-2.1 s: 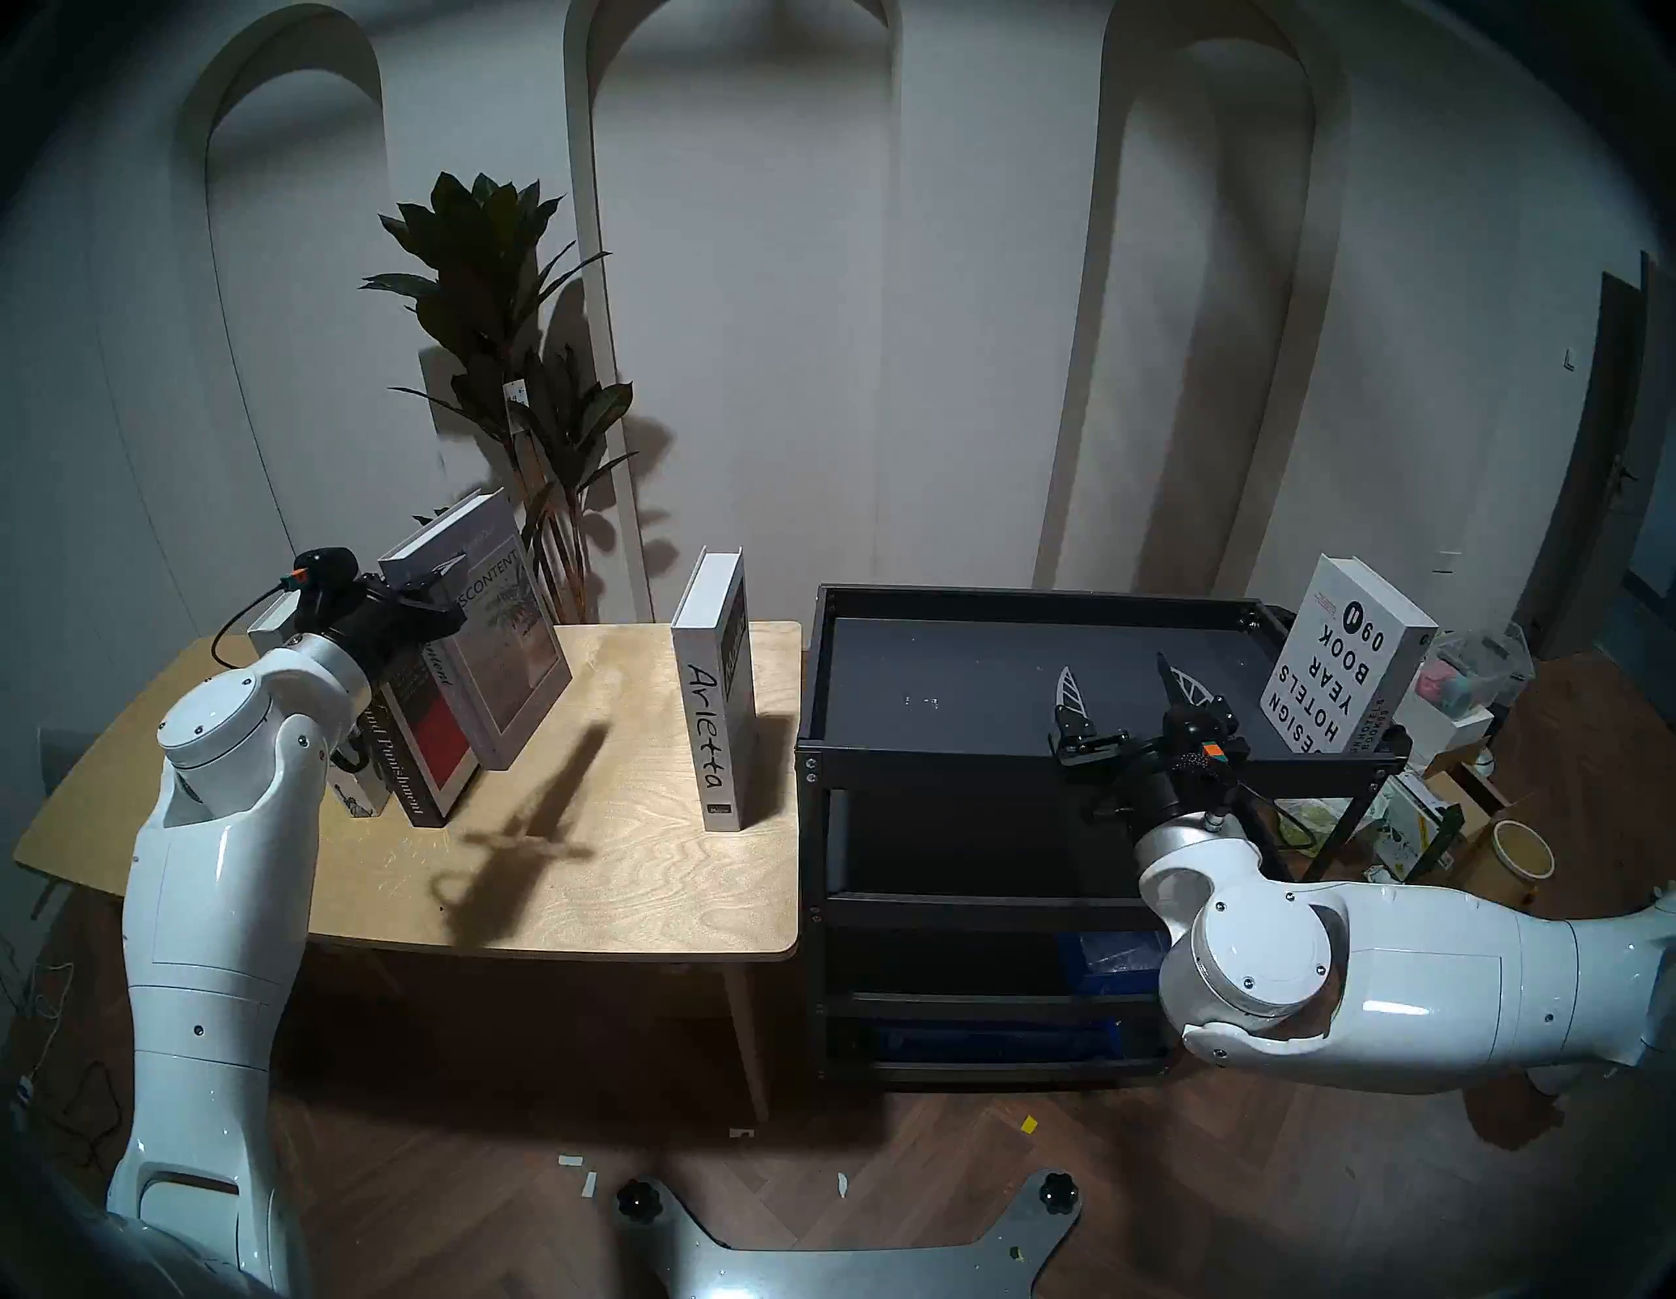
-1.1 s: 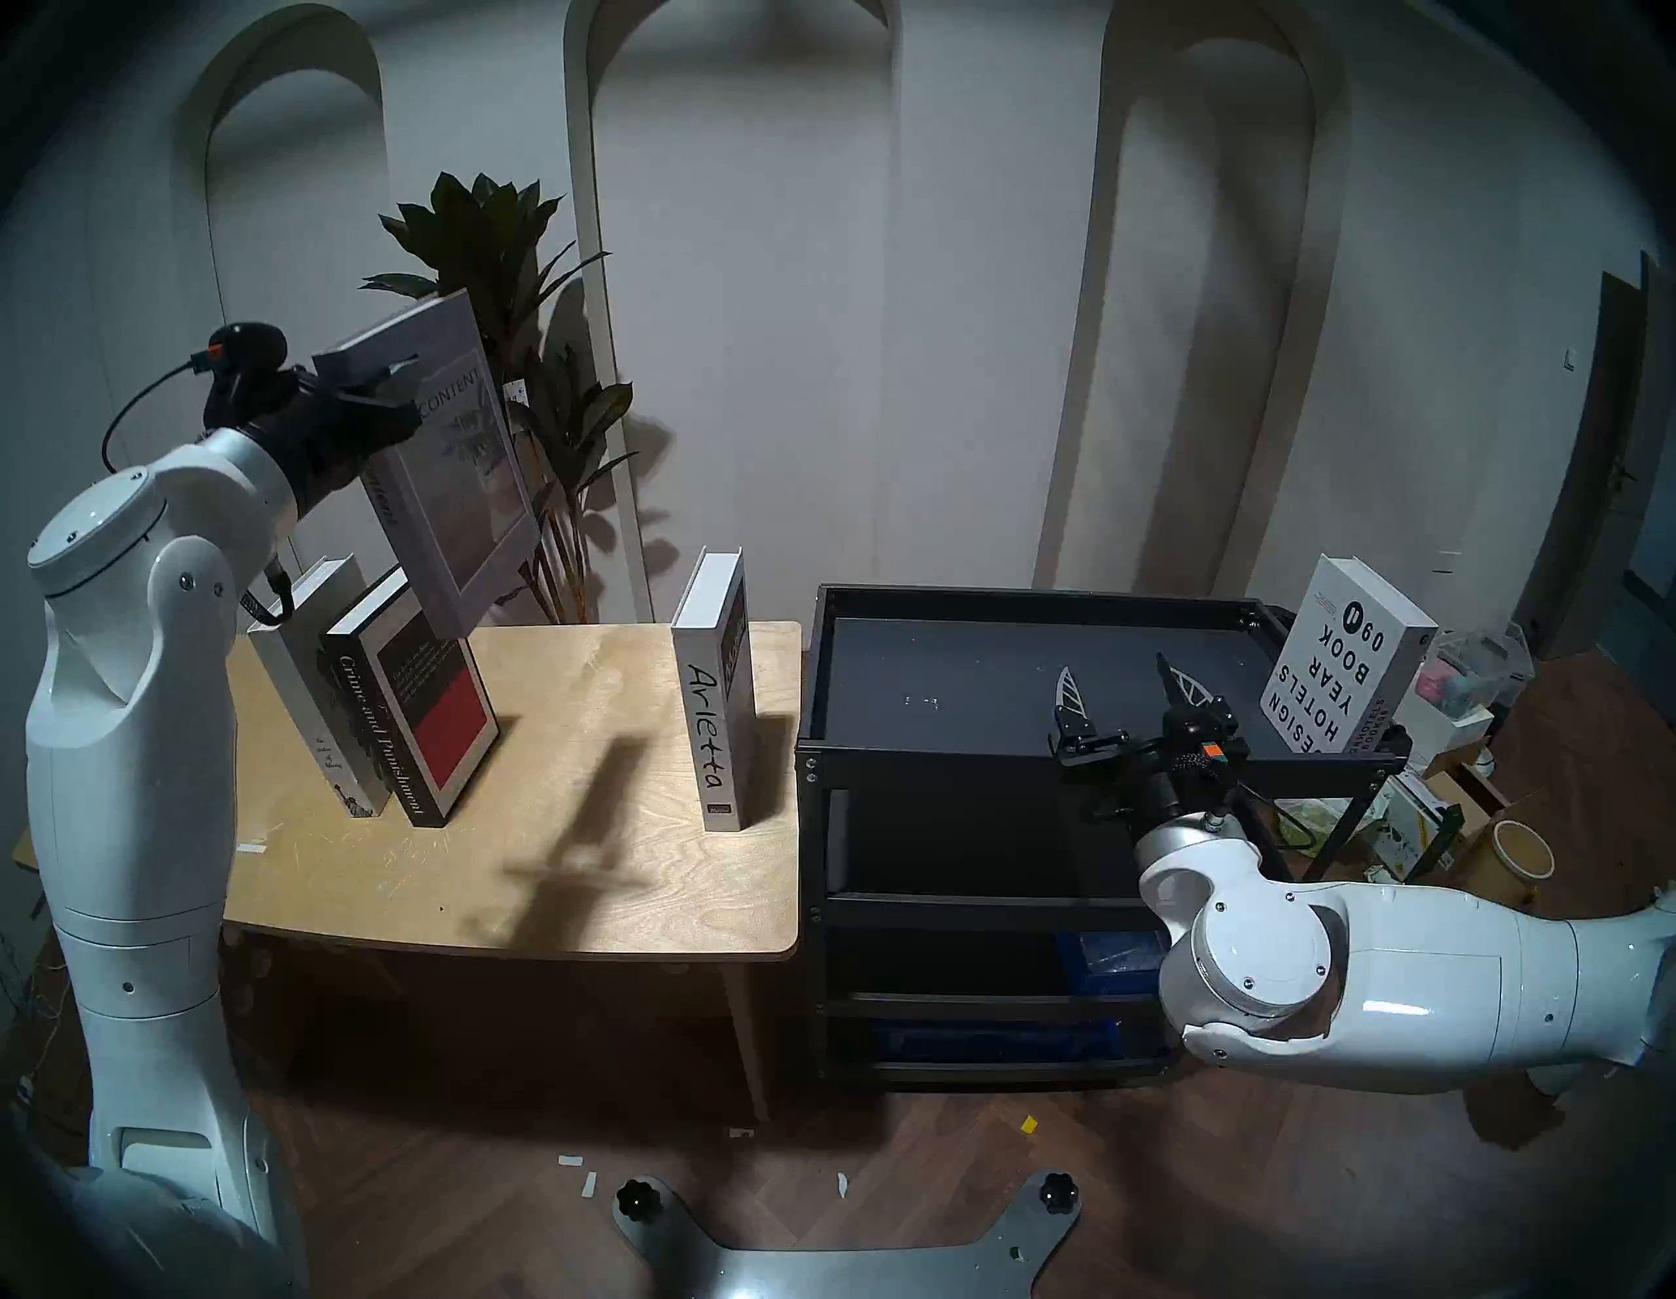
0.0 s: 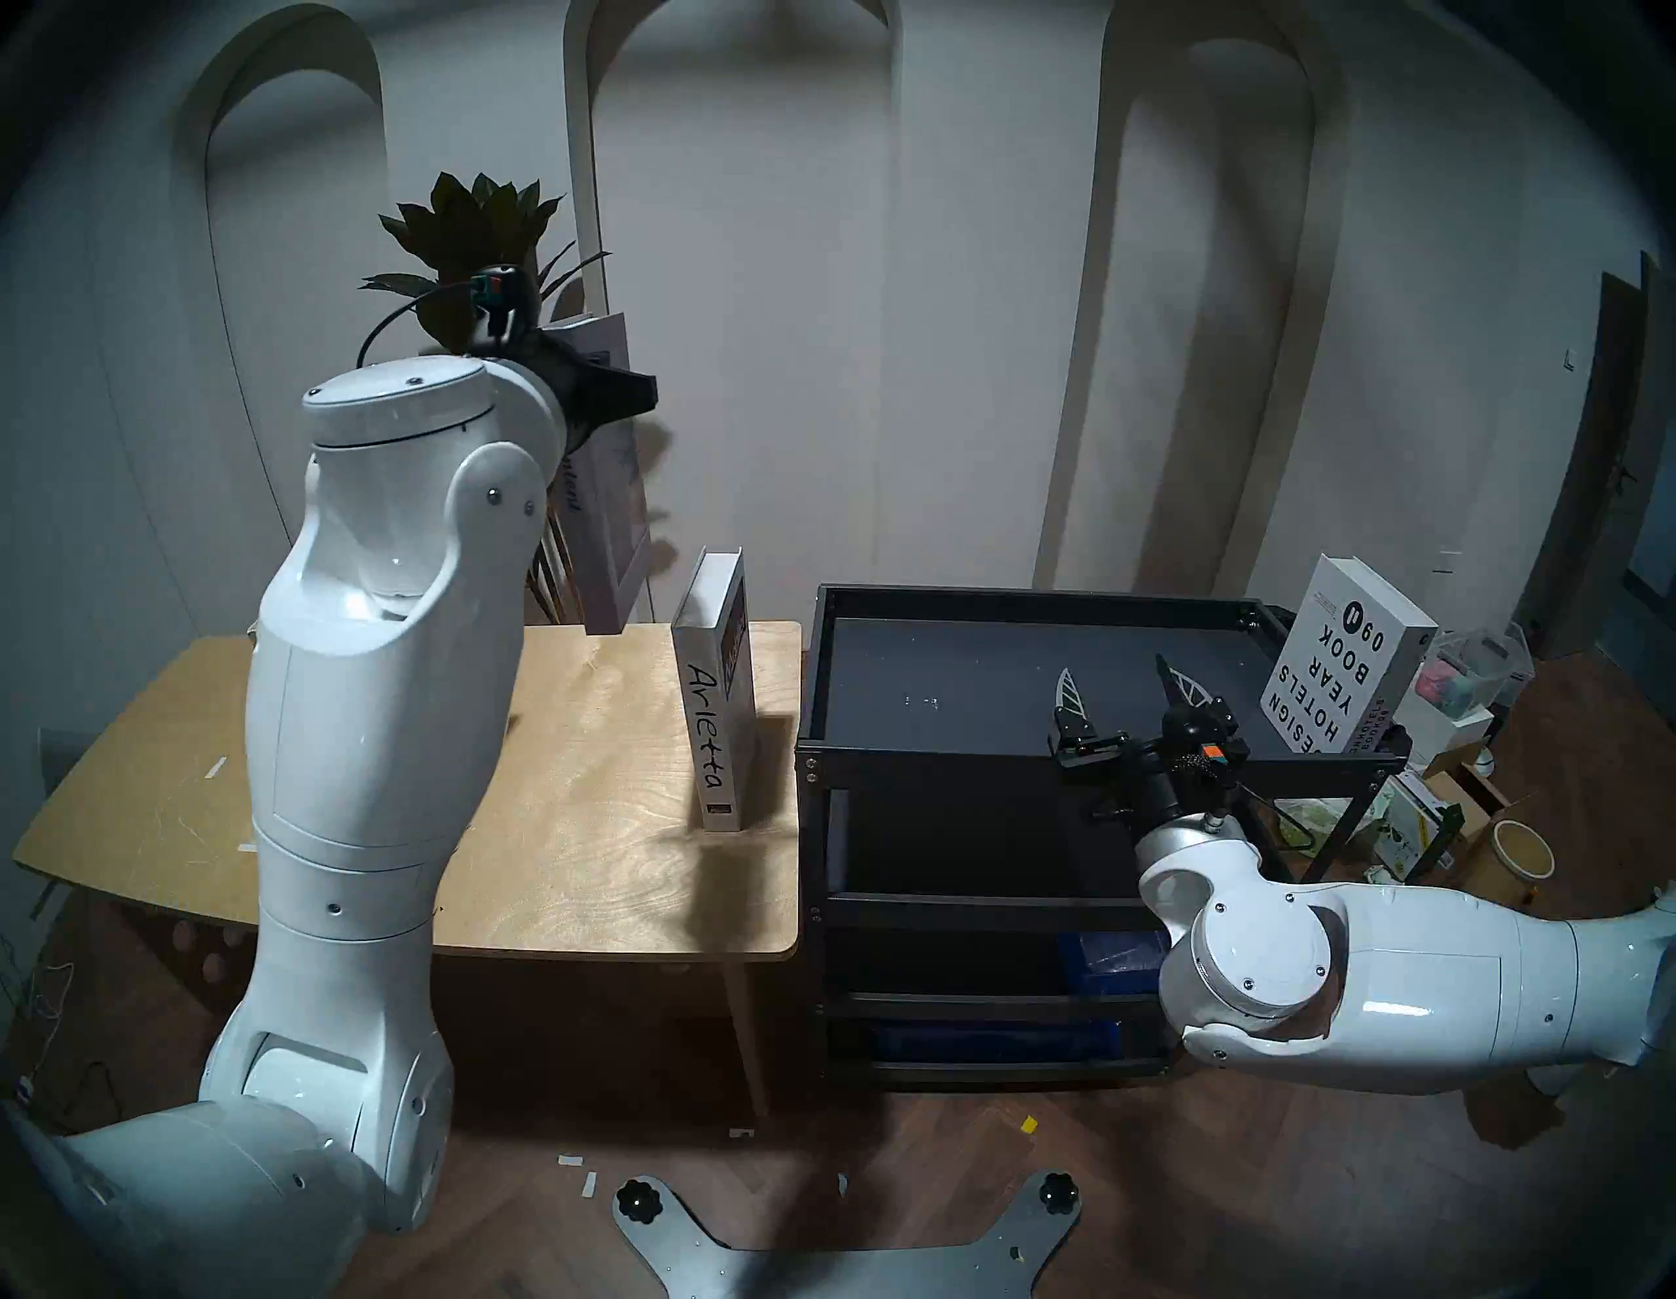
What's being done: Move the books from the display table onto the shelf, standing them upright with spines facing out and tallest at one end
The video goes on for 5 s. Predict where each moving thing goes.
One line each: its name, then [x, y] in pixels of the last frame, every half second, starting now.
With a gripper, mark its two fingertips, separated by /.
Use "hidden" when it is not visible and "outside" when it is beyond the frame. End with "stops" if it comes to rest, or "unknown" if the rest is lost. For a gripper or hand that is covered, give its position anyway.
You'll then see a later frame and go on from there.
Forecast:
lavender book: [589, 471] [563, 435] [610, 393] hidden hidden hidden hidden hidden hidden [859, 414] [921, 409]
robot's left gripper: [560, 361]/[596, 360] [526, 324]/[561, 318] [563, 288]/[598, 280] [603, 252]/[640, 241] [693, 299]/[731, 290] [729, 299]/[767, 290] [733, 314]/[770, 307] [721, 335]/[757, 328] [720, 323]/[757, 314] [632, 242]/[740, 202] [459, 159]/[561, 89]
robot's right gripper: [1146, 665]/[1059, 671] [1145, 665]/[1059, 672] [1102, 624]/[1014, 630] [990, 539]/[896, 551] [886, 510]/[790, 530] [821, 490]/[725, 511] [800, 464]/[703, 487] [774, 461]/[749, 466] [788, 449]/[764, 453] [836, 438]/[813, 443] [923, 428]/[901, 432]

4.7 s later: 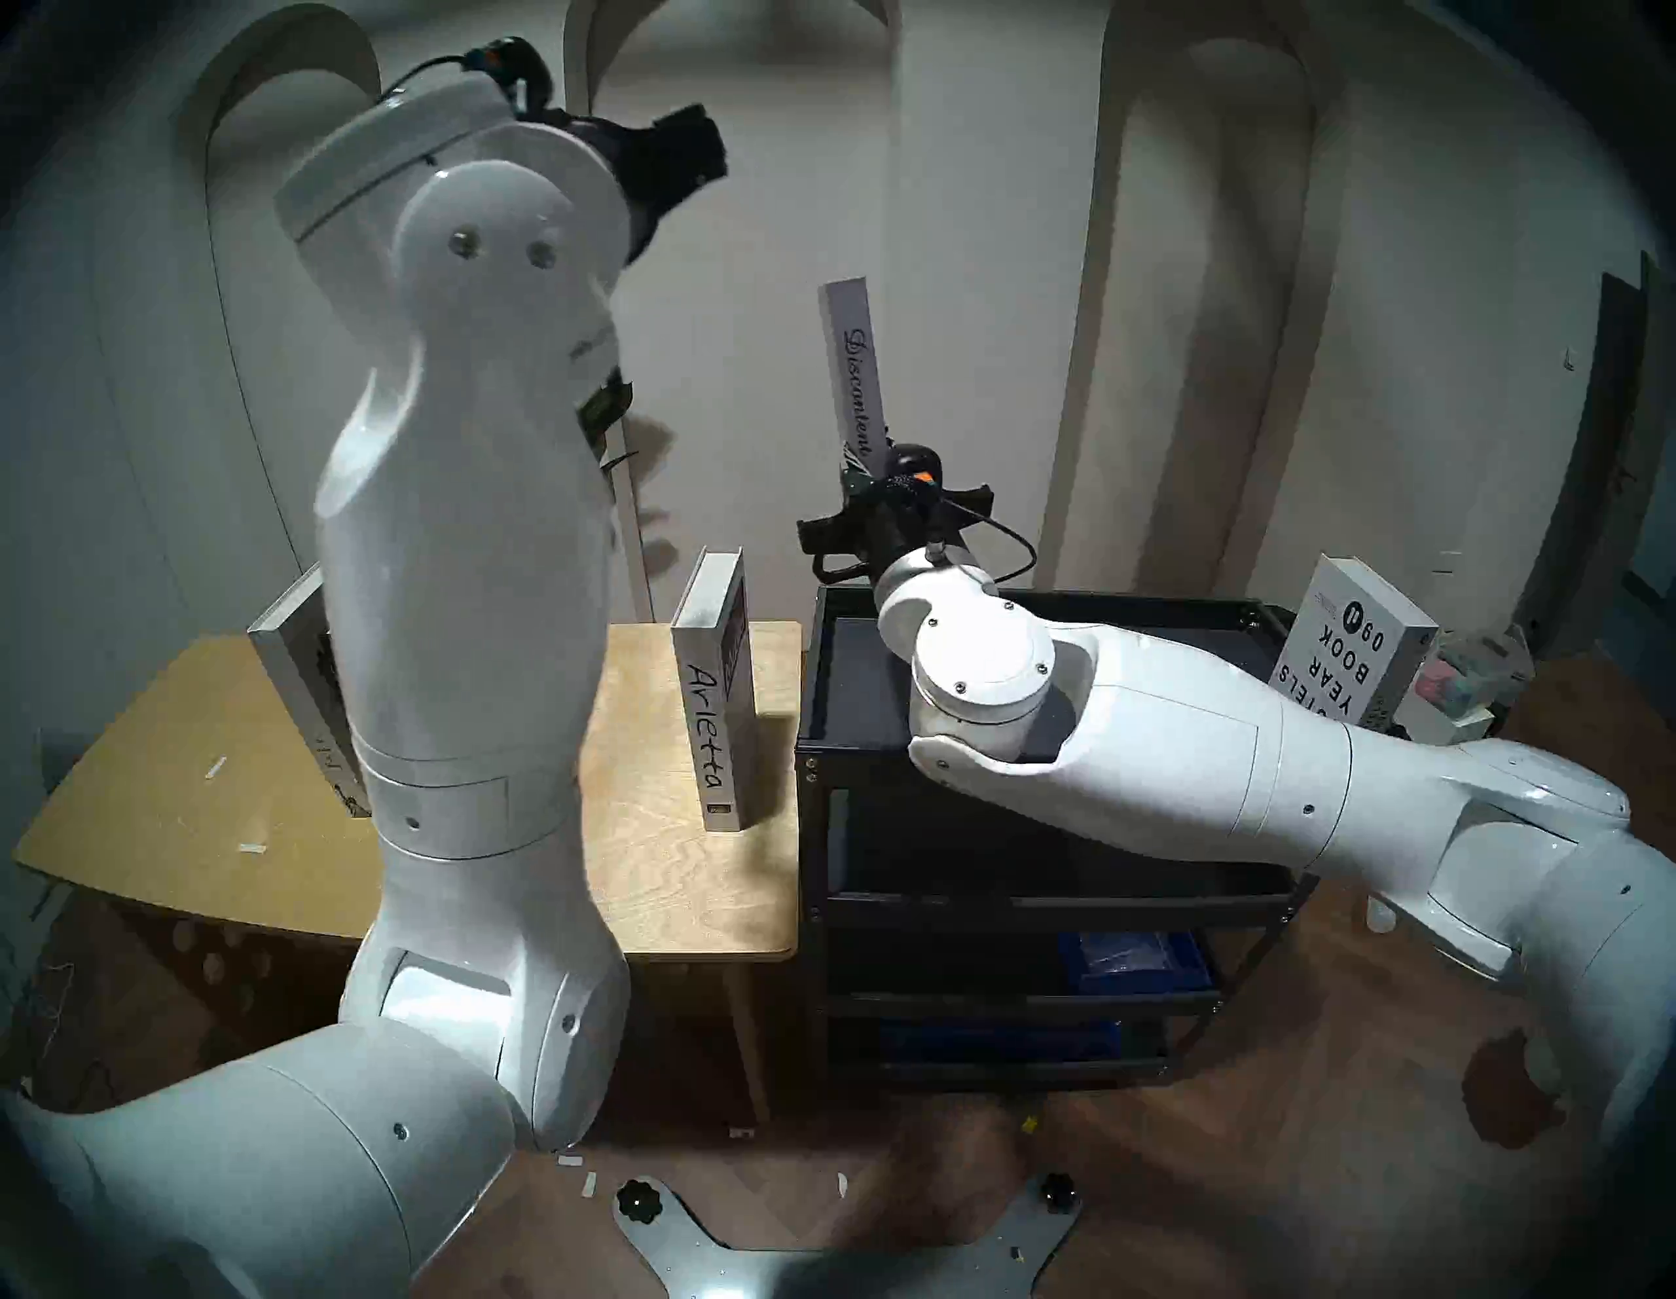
lavender book: [859, 414] [963, 406] [1066, 398] [1132, 398] [1140, 411] [1152, 433] [1175, 488] [1197, 544] [1199, 556] stops
robot's left gripper: [565, 199]/[673, 147] [376, 154]/[471, 76] [209, 278]/[280, 192] [136, 479]/[192, 402] [114, 629]/[162, 560] [102, 652]/[143, 583] [106, 667]/[146, 601] [112, 664]/[152, 602] [111, 651]/[149, 595] [112, 651]/[149, 604] [111, 632]/[151, 603]
robot's right gripper: [863, 439]/[841, 443] [980, 415]/[959, 418] [1101, 394]/[1081, 395] [1147, 418]/[1127, 419] [1179, 436]/[1160, 437] [1171, 440]/[1152, 443] [1185, 500]/[1167, 504] [1224, 562]/[1207, 566] [1229, 564]/[1213, 569] [1214, 563]/[1199, 568] [1208, 581]/[1193, 585]

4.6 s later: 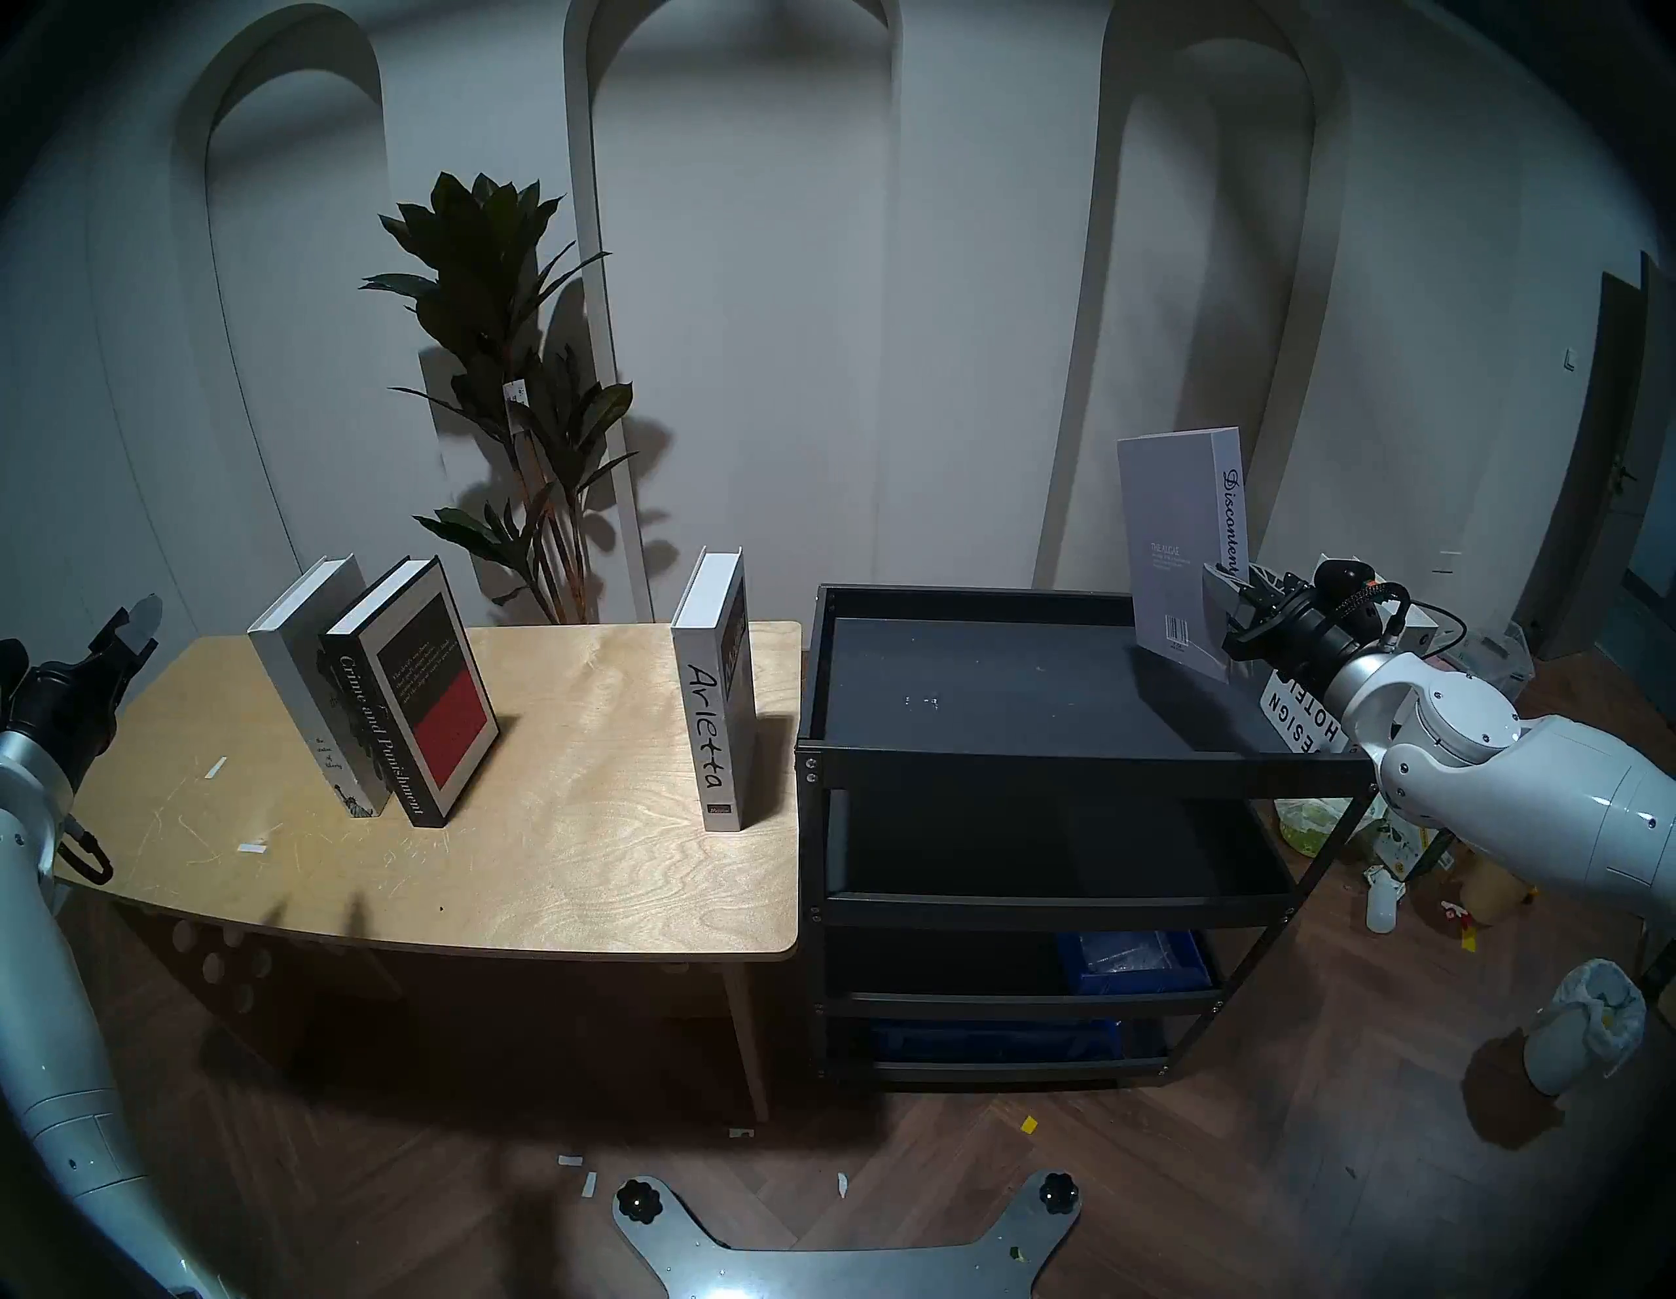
lavender book: [1184, 553] [1196, 560] [1208, 568] [1216, 593] [1220, 624] [1221, 630] [1238, 635] [1254, 640] stops
robot's left gripper: [112, 648]/[150, 604] [111, 630]/[152, 605] [118, 623]/[165, 624] [126, 623]/[176, 651] [124, 615]/[173, 657] [110, 600]/[151, 646] [105, 616]/[141, 665] stops
robot's right gripper: [1216, 563]/[1201, 568] [1204, 590]/[1189, 594] [1226, 582]/[1212, 586] [1253, 607]/[1239, 612] [1242, 636]/[1228, 640] [1240, 645]/[1227, 649] [1255, 672]/[1242, 675] [1273, 682]/[1260, 684] [1296, 671]/[1238, 682] [1305, 622]/[1246, 631] [1348, 560]/[1287, 565]

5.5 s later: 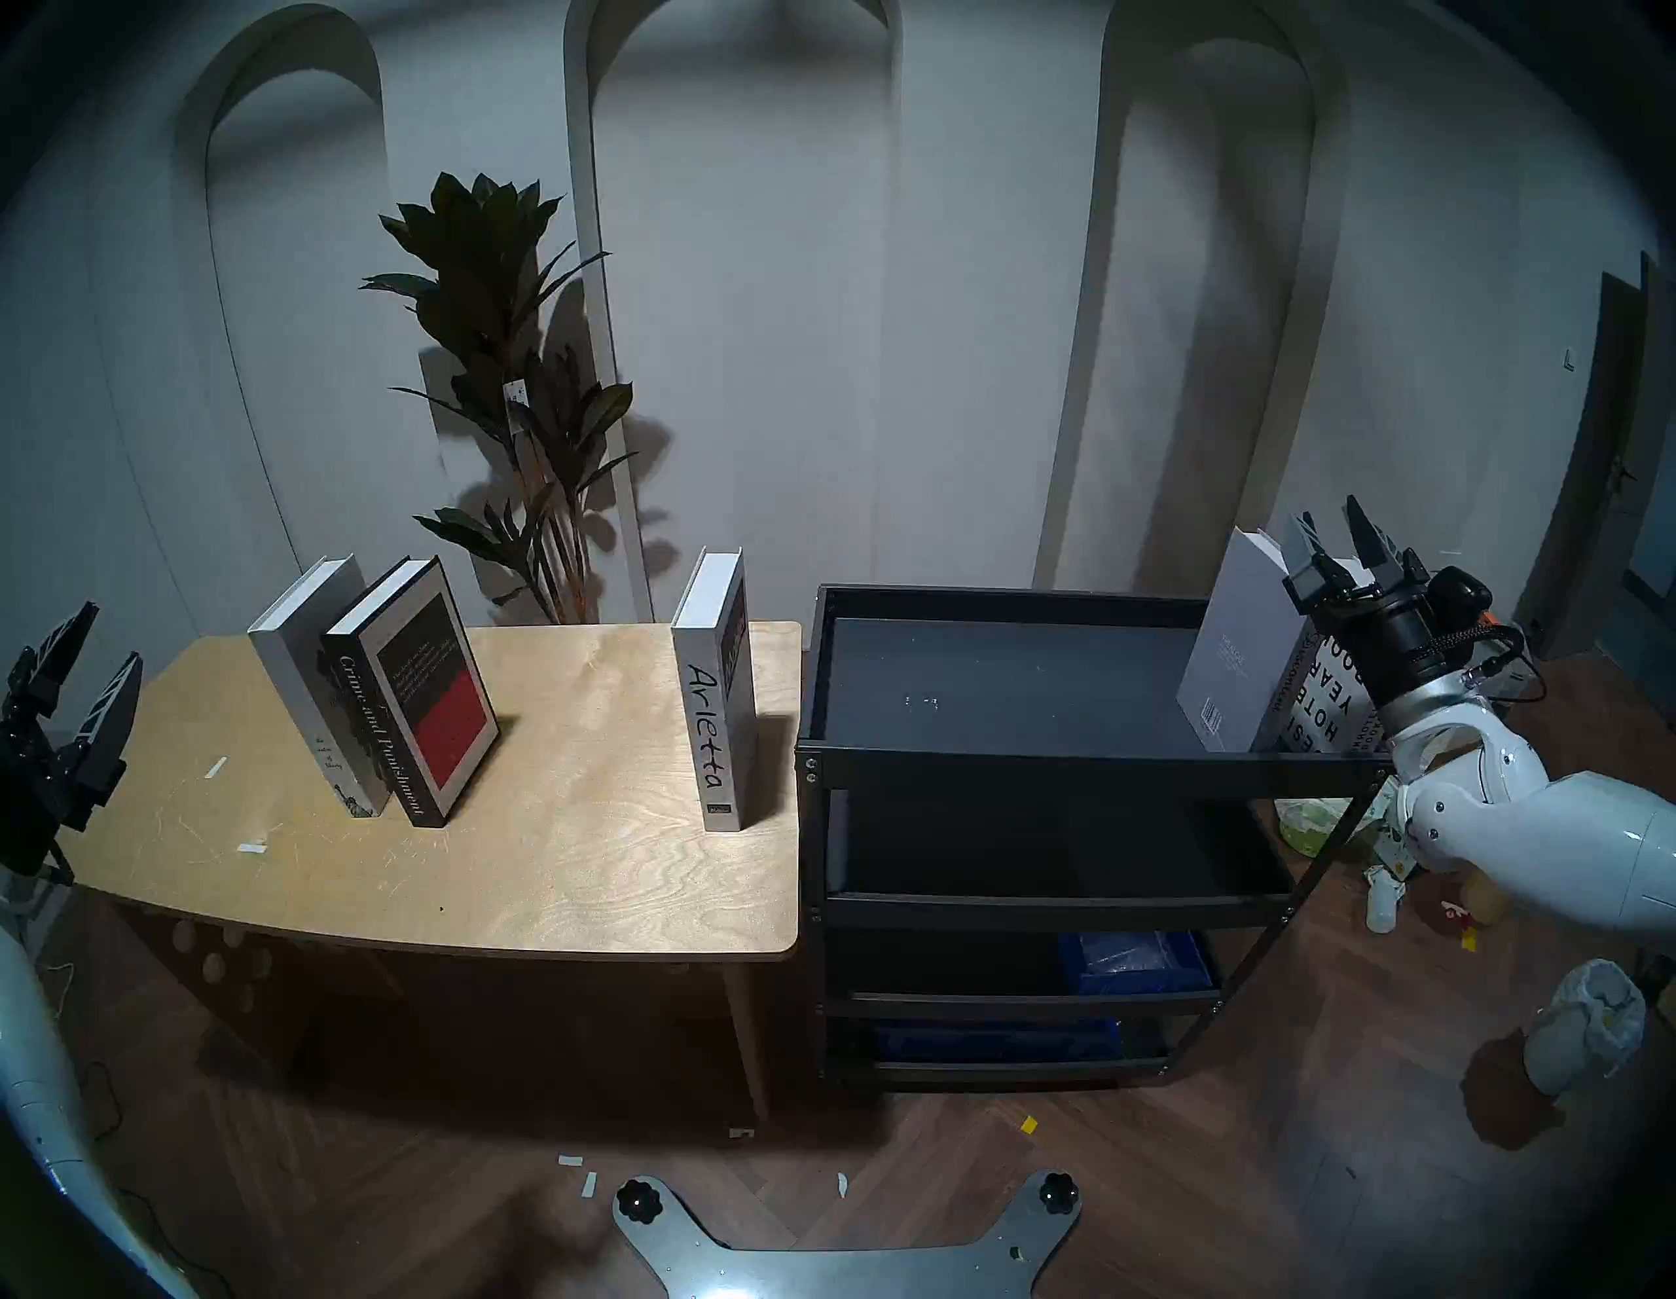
robot's left gripper: [103, 616]/[135, 664] [104, 627]/[132, 679] [168, 635]/[217, 671] [220, 631]/[274, 661] [245, 645]/[304, 668] [262, 644]/[339, 665] [270, 658]/[340, 666] [300, 658]/[367, 665] [319, 666]/[385, 673] [331, 666]/[396, 673] [345, 654]/[409, 659]
robot's right gripper: [1336, 505]/[1279, 507] [1254, 536]/[1200, 539] [1204, 572]/[1147, 578] [1197, 582]/[1138, 586] stops

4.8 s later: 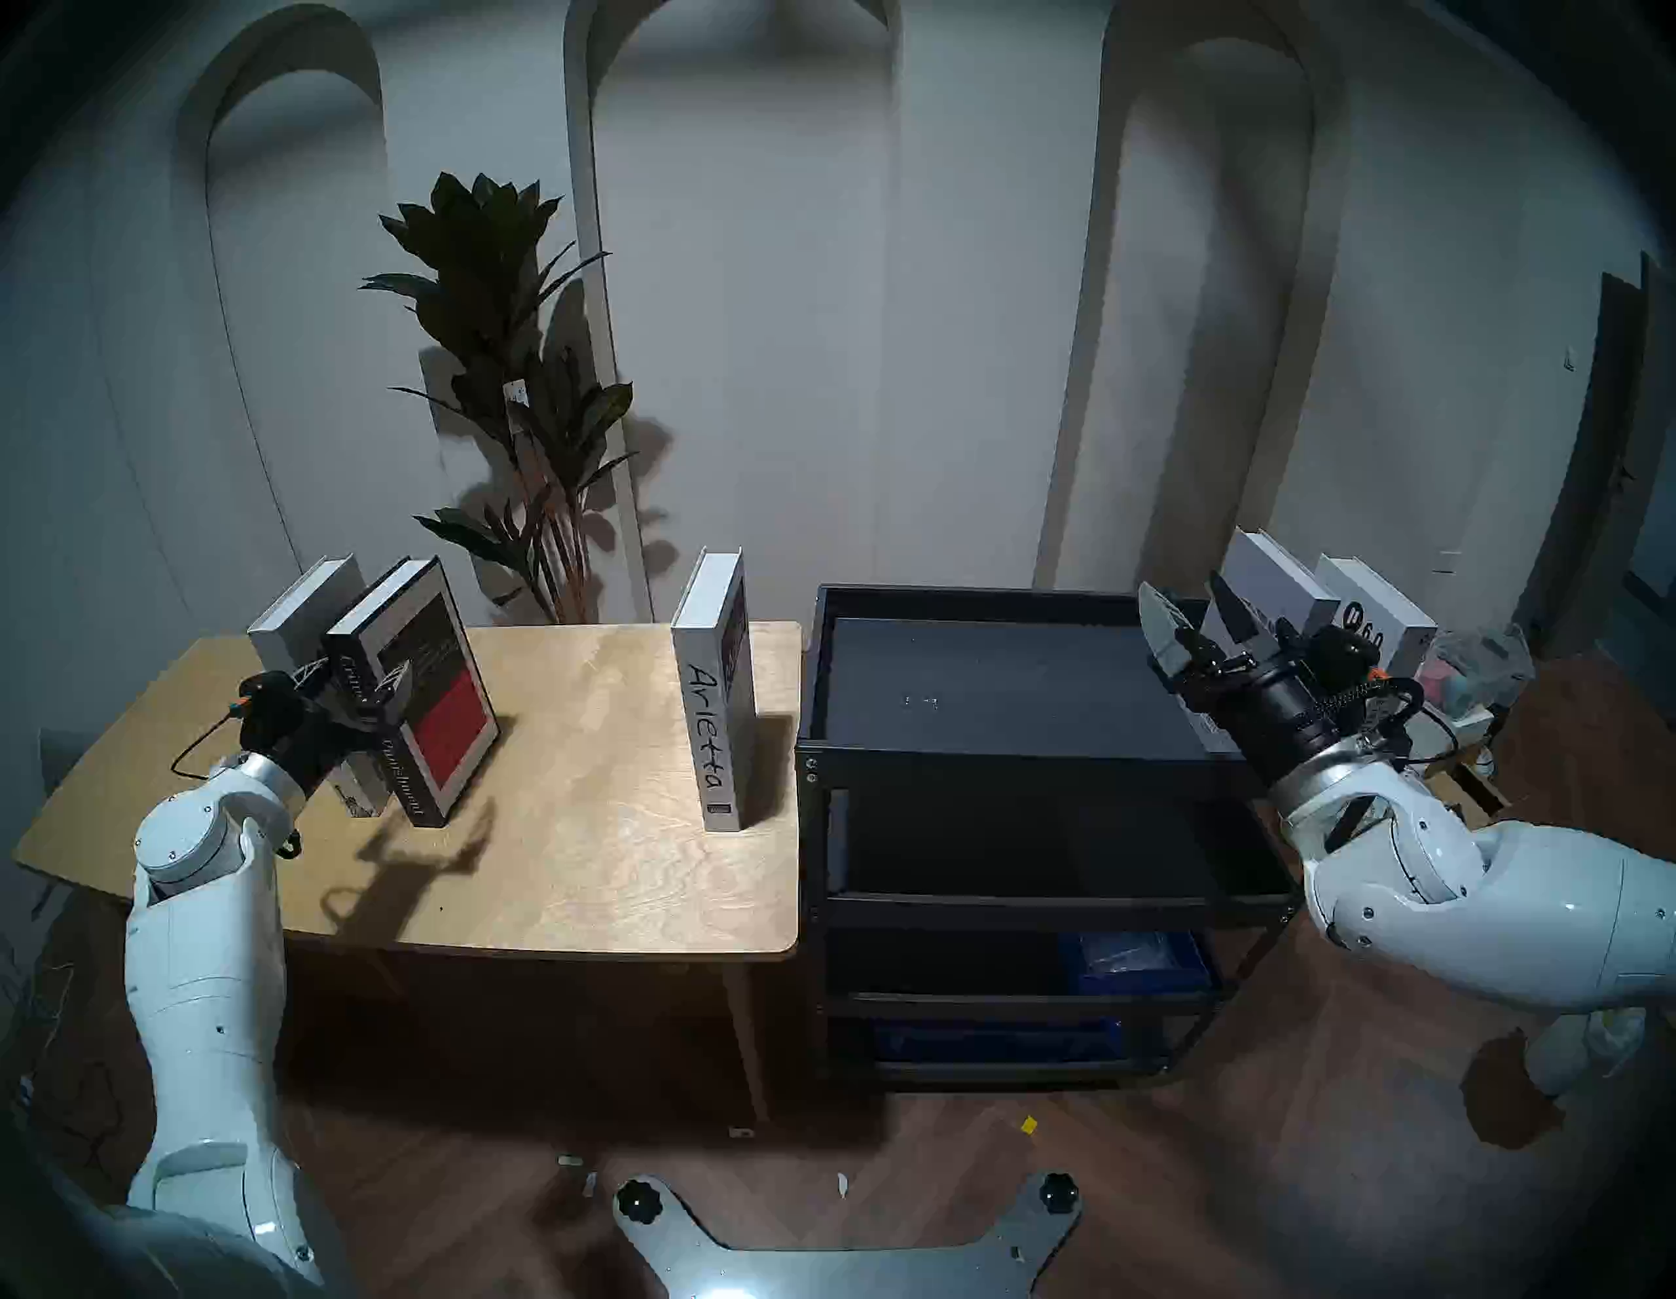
black and red Crime and Punishment book: [411, 689] [411, 689] [414, 686] [390, 639] [385, 471] [419, 369] [445, 393] [484, 395] [511, 378] [543, 355] [594, 360]
robot's left gripper: [342, 658]/[406, 664] [353, 639]/[415, 645] [376, 627]/[403, 631] [341, 584]/[368, 585] [313, 414]/[338, 414] [336, 299]/[364, 294] [379, 298]/[415, 292] [440, 298]/[481, 291] [429, 255]/[473, 244] [474, 237]/[518, 221] [517, 246]/[561, 227]
robot's right gripper: [1196, 583]/[1135, 587] [1196, 583]/[1135, 587] [1196, 583]/[1136, 587] [1196, 584]/[1136, 587] [1196, 585]/[1135, 589] [1196, 586]/[1135, 589] [1196, 586]/[1135, 590] [1196, 586]/[1135, 590] [1163, 541]/[1104, 544] [1033, 460]/[969, 466] [900, 442]/[823, 456]

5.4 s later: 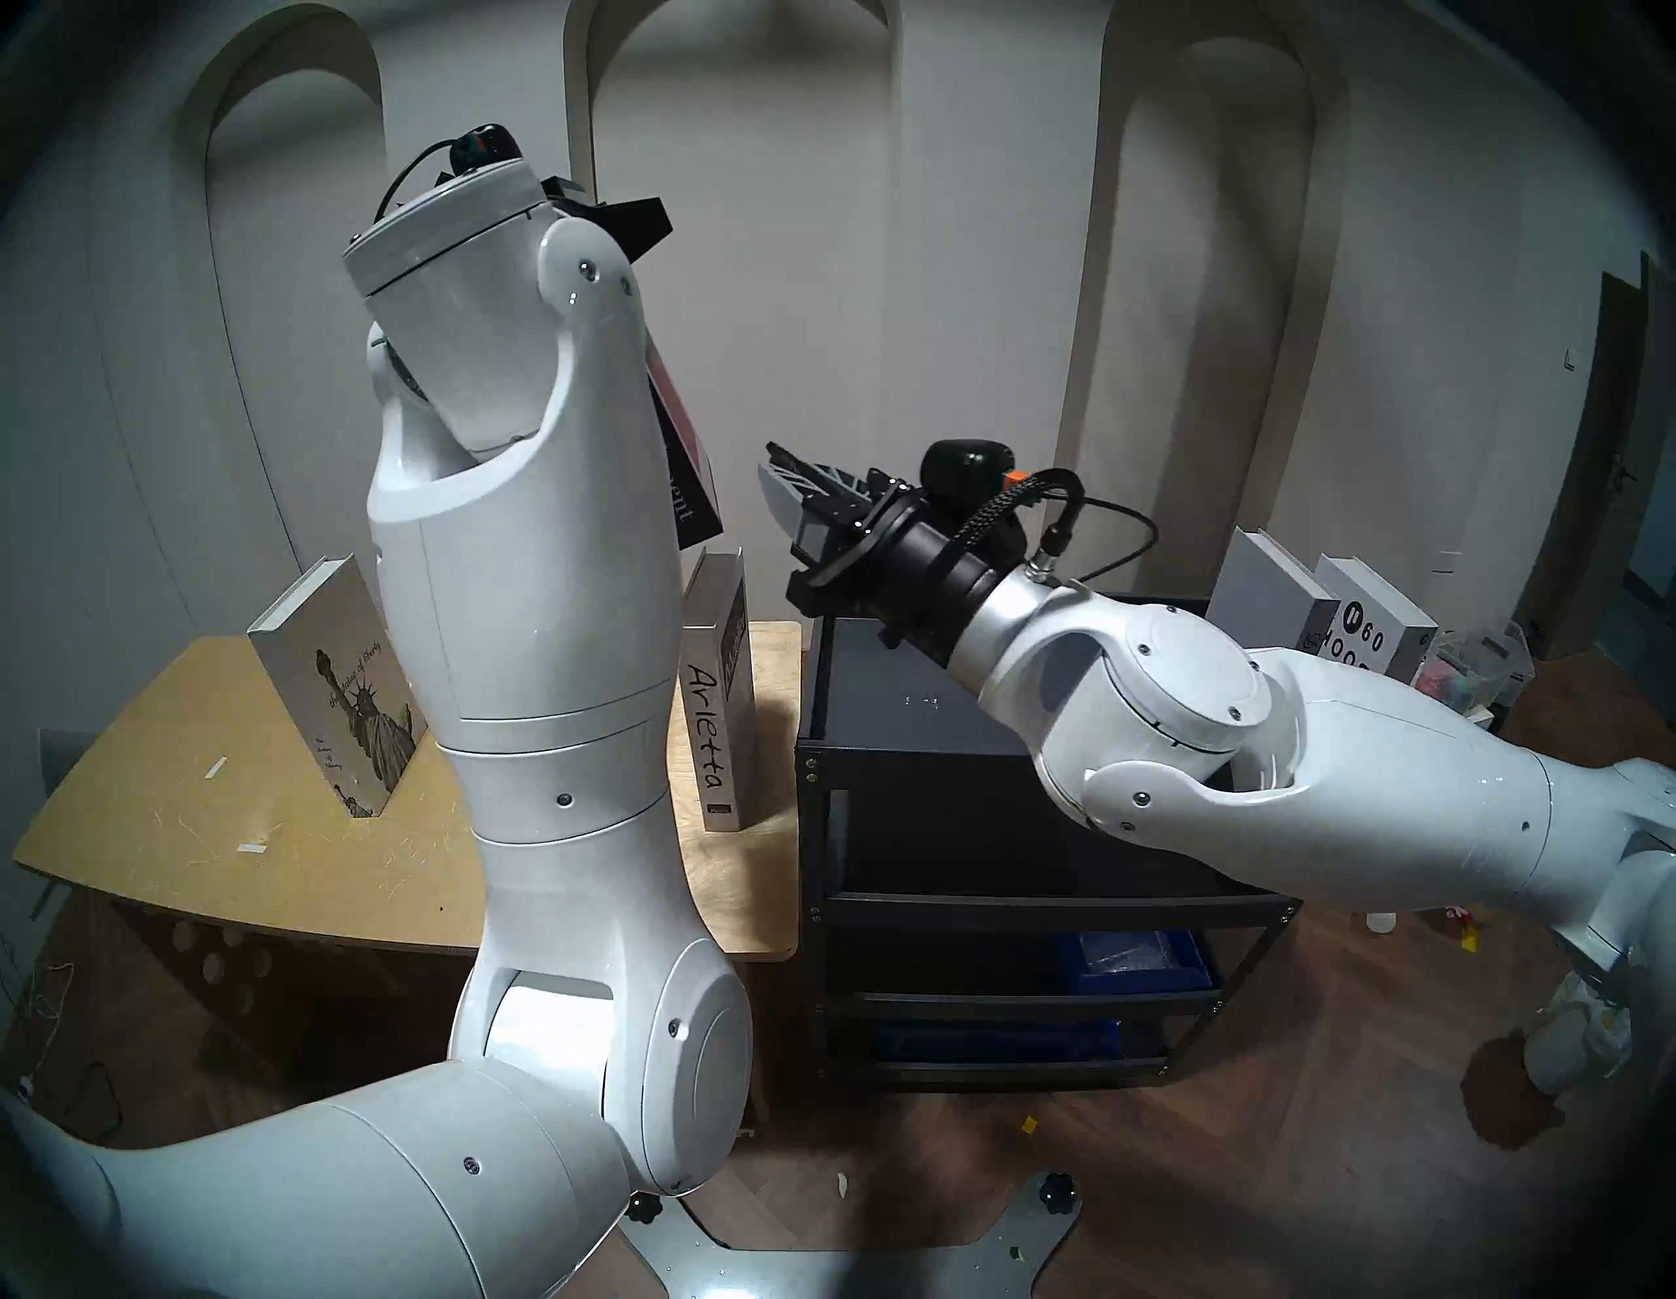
black and red Crime and Punishment book: [623, 367] [628, 367] [632, 367] [636, 367] [636, 367] [641, 365] [750, 343] [927, 309] [981, 374] [1035, 438] [1089, 503]
robot's left gripper: [539, 255]/[583, 233] [545, 263]/[588, 240] [539, 261]/[583, 235] [526, 265]/[570, 237] [525, 261]/[570, 233] [527, 219]/[627, 142] outside outside outside outside [148, 401]/[186, 312]
robot's right gripper: [803, 453]/[719, 483] [757, 449]/[667, 501] [720, 433]/[634, 496] [693, 384]/[606, 446] [647, 387]/[608, 413] [665, 386]/[626, 411] [749, 399]/[714, 422] [936, 340]/[900, 351] [1034, 354]/[998, 355] [1053, 462]/[1020, 462] [1098, 530]/[1067, 532]

